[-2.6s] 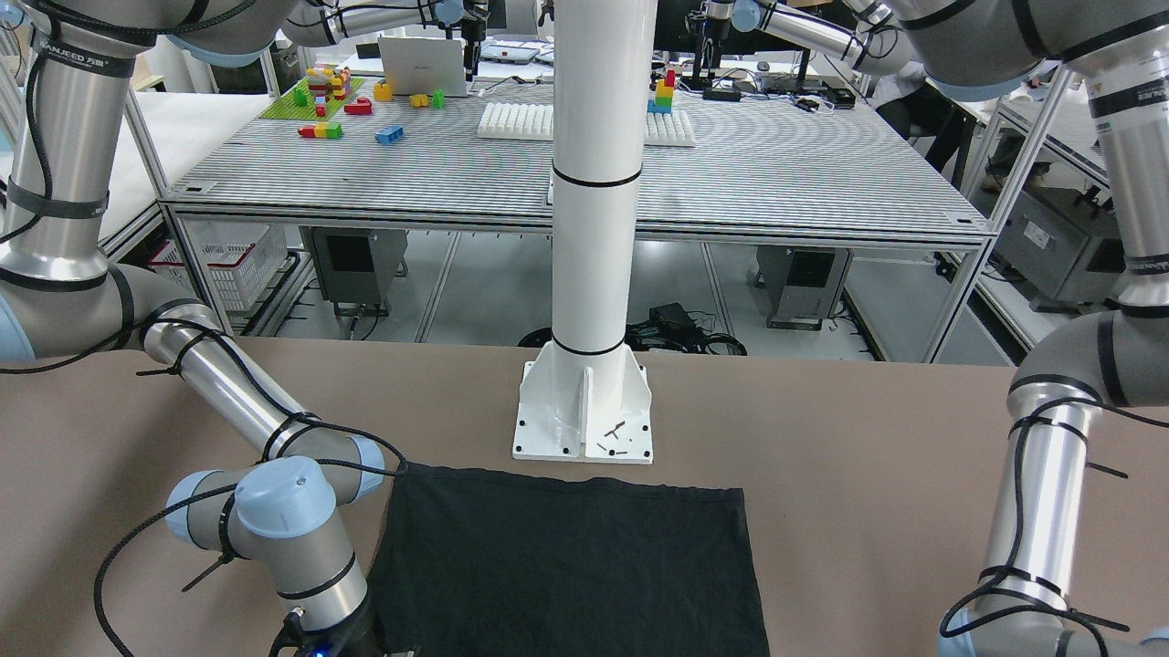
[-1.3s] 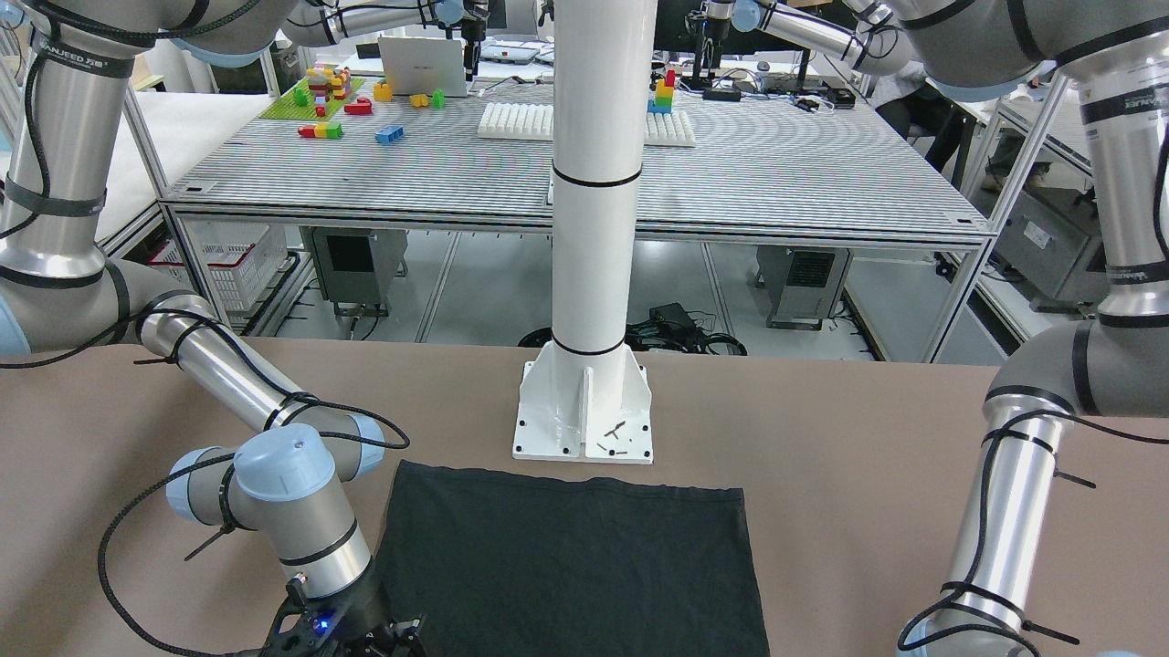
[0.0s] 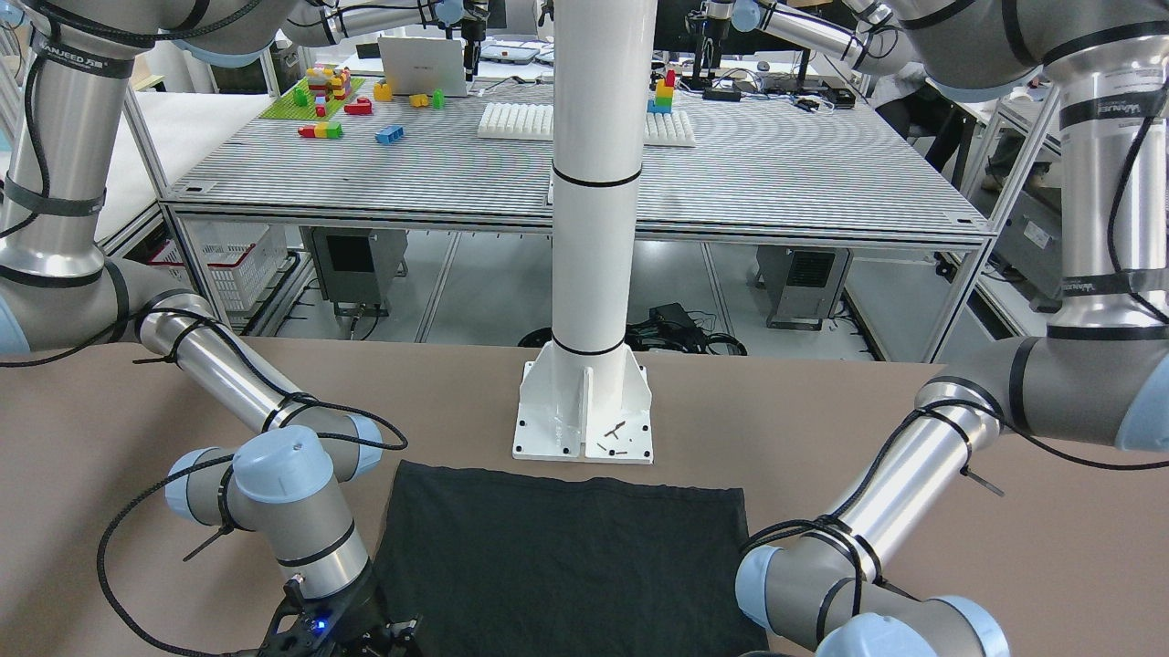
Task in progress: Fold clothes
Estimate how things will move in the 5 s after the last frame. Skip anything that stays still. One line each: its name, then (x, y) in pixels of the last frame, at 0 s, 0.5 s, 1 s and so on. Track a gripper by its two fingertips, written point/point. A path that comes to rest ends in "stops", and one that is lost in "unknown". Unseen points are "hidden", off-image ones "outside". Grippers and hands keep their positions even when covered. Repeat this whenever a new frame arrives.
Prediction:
left gripper: outside outside outside outside outside outside outside (305, 655)/(373, 653) (329, 571)/(385, 577) (356, 480)/(398, 493) (376, 468)/(407, 478)

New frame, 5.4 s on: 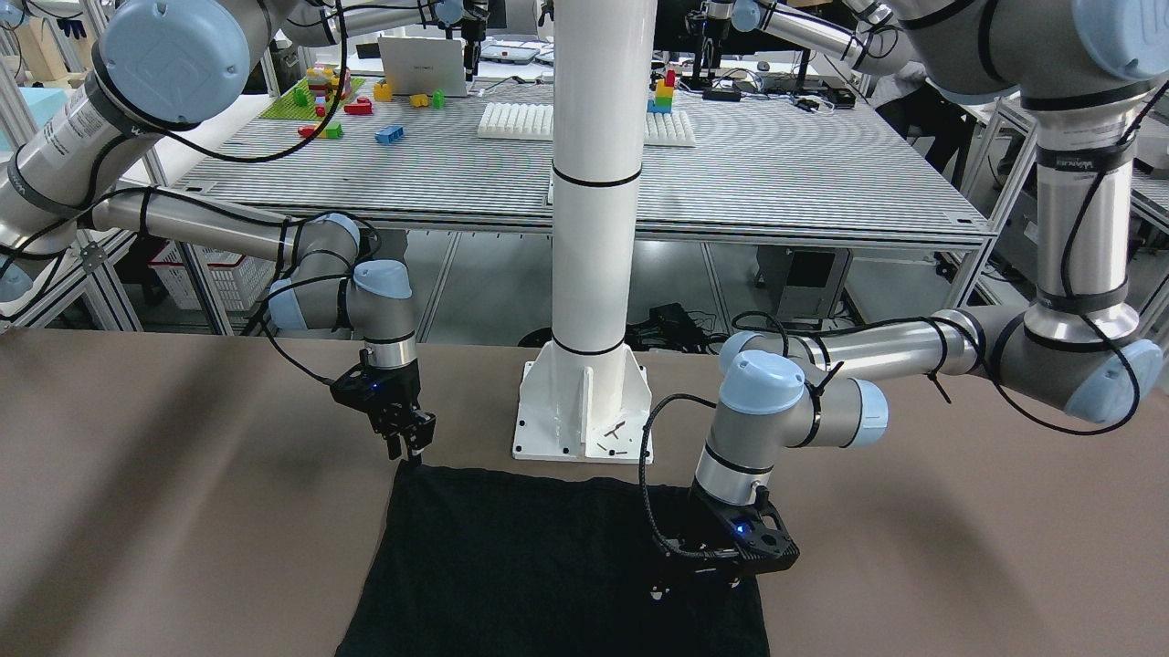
black garment: (559, 569) (559, 569) (559, 569) (556, 568) (553, 567) (552, 567) (552, 566) (552, 566) (551, 566) (550, 566) (536, 585)
left gripper: (393, 458)/(415, 465) (392, 462)/(407, 464) (391, 465)/(400, 463) (390, 458)/(398, 456) (389, 452)/(396, 450) (388, 449)/(395, 448) (387, 447)/(395, 445) (389, 449)/(396, 447) (389, 454)/(397, 453) (389, 460)/(398, 459) (357, 518)/(368, 514)
right gripper: (656, 606)/(731, 597) (653, 605)/(727, 596) (653, 600)/(725, 591) (677, 562)/(737, 558) (698, 528)/(747, 526) (705, 505)/(746, 504) (713, 484)/(745, 484) (726, 485)/(738, 487) (719, 482)/(729, 484) (711, 479)/(718, 481) (714, 550)/(723, 553)

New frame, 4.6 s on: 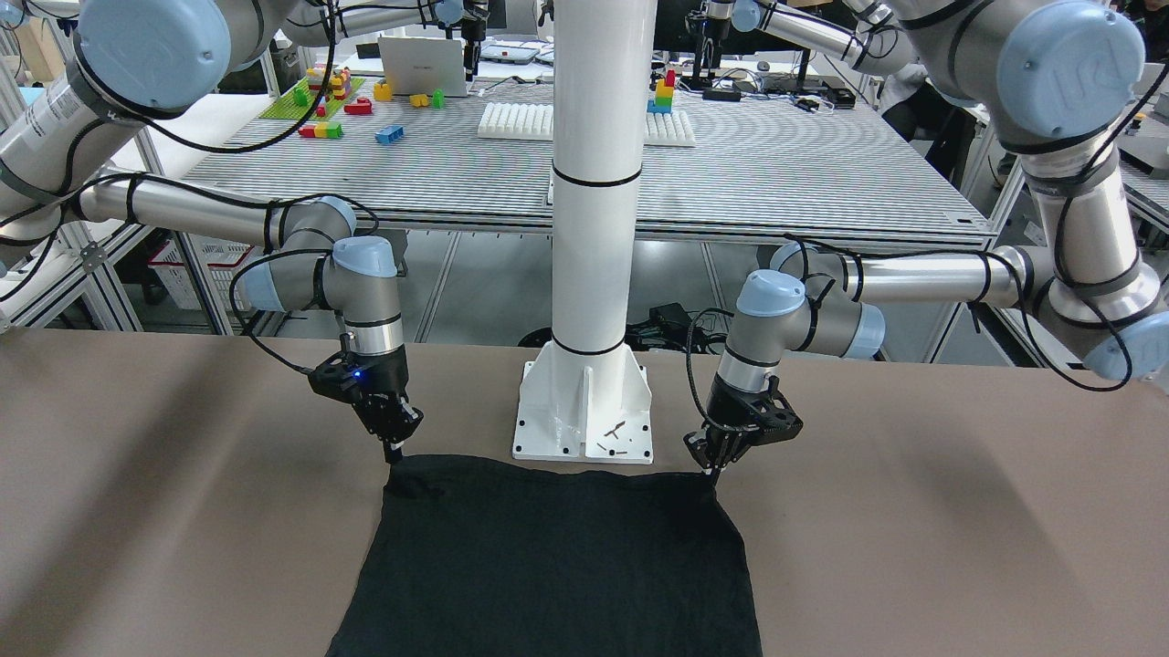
black garment: (550, 566) (532, 591) (514, 615) (484, 629) (453, 643) hidden hidden hidden hidden hidden hidden
left gripper: (389, 462)/(398, 460) (348, 534)/(359, 530) (310, 599)/(323, 593) outside outside outside outside outside outside outside outside
right gripper: (709, 478)/(716, 480) (715, 571)/(726, 573) (722, 653)/(734, 655) outside outside outside outside outside outside outside outside

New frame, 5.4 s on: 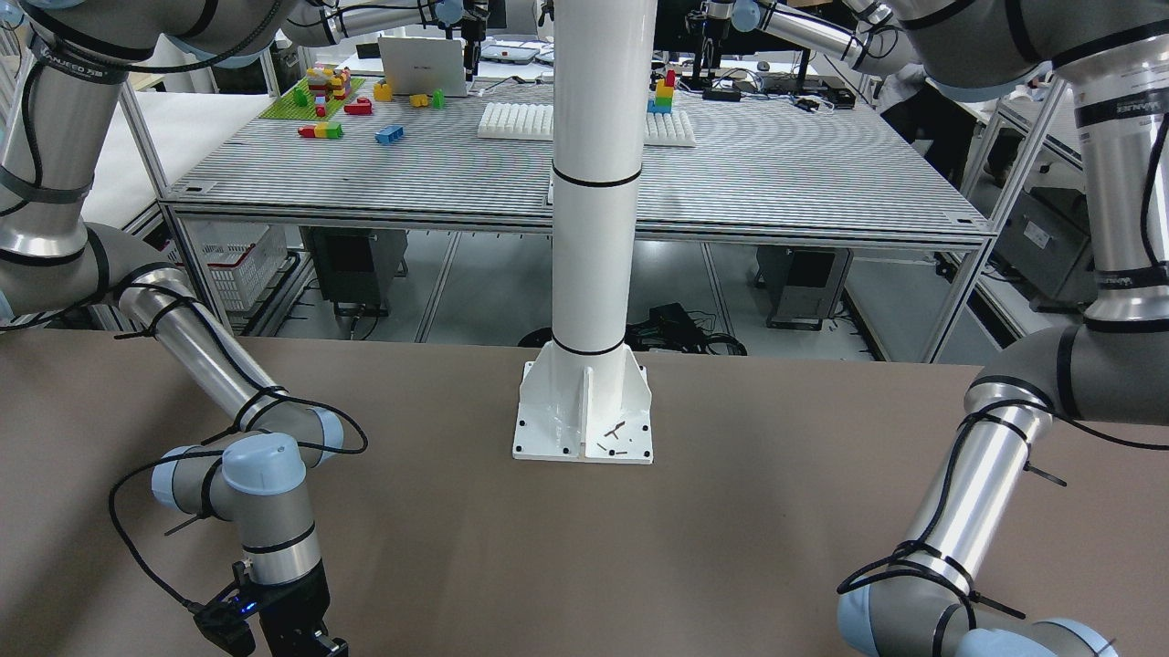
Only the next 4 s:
left gripper: outside outside (332, 655)/(345, 655) (378, 585)/(388, 584) (449, 472)/(456, 468) (489, 418)/(495, 410) (497, 421)/(504, 409) (497, 427)/(504, 415) (495, 434)/(503, 423)

